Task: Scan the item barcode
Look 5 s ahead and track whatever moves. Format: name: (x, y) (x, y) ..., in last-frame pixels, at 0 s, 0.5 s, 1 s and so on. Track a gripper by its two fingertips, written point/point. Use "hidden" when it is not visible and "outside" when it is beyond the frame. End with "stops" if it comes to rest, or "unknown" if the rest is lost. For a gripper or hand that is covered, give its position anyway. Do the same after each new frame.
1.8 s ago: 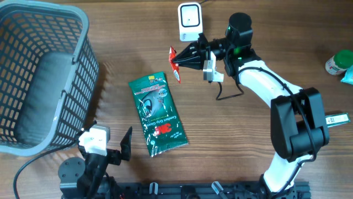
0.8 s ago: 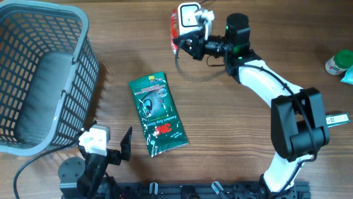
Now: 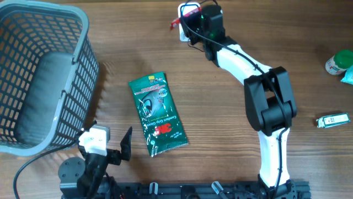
red Nescafe sachet: (185, 18) (178, 23) (194, 34) (277, 62) (308, 80) (327, 91) stops
green 3M gloves packet: (158, 114) (158, 114) (158, 114) (158, 114) (158, 114) (158, 114) (158, 114) (160, 113) (164, 112) (168, 110) (171, 102)
robot's right gripper: (179, 18)/(179, 18) (172, 23)/(172, 24) (186, 31)/(186, 31) (275, 61)/(275, 61) (329, 77)/(328, 91) (250, 49)/(265, 70) (142, 96)/(167, 95) (162, 111)/(162, 111) (166, 97)/(188, 95) (161, 108)/(182, 96) (169, 115)/(170, 115)

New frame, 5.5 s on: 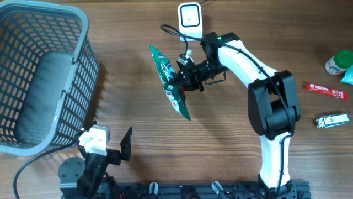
green 3M gloves packet: (171, 83) (179, 91) (204, 96) (214, 98) (214, 98) (194, 93) (161, 80) (152, 54) (153, 61) (158, 74) (165, 70)
robot's right gripper: (169, 87)/(169, 88) (186, 105)/(187, 105) (201, 87)/(227, 90) (191, 92)/(215, 94) (197, 94)/(209, 95) (182, 104)/(182, 104) (163, 85)/(163, 85) (155, 63)/(155, 62) (159, 77)/(158, 76) (160, 80)/(160, 80) (164, 77)/(164, 76)

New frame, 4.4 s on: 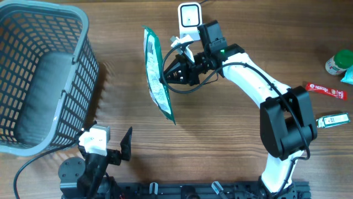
green 3M gloves packet: (157, 75) (163, 71) (172, 65) (191, 54) (202, 46) (203, 43) (255, 44) (299, 58) (304, 61) stops
robot's right gripper: (160, 80)/(160, 80) (163, 78)/(163, 77) (182, 69)/(182, 69) (207, 42)/(207, 42) (195, 46)/(196, 46) (193, 44)/(193, 44) (253, 36)/(254, 37) (307, 45)/(328, 61) outside/(325, 10) (313, 35)/(352, 40) (319, 85)/outside

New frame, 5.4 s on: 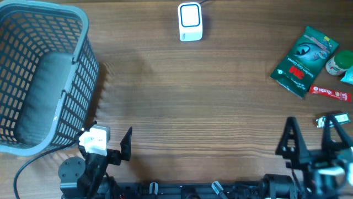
robot's left gripper: (100, 122)/(130, 128) (100, 122)/(130, 128) (100, 122)/(130, 128) (100, 122)/(130, 128) (104, 135)/(133, 140) (101, 101)/(132, 109) (103, 103)/(133, 110) stops
robot's right gripper: (293, 115)/(330, 112) (274, 96)/(305, 94) (271, 95)/(299, 98) (266, 98)/(292, 103) stops

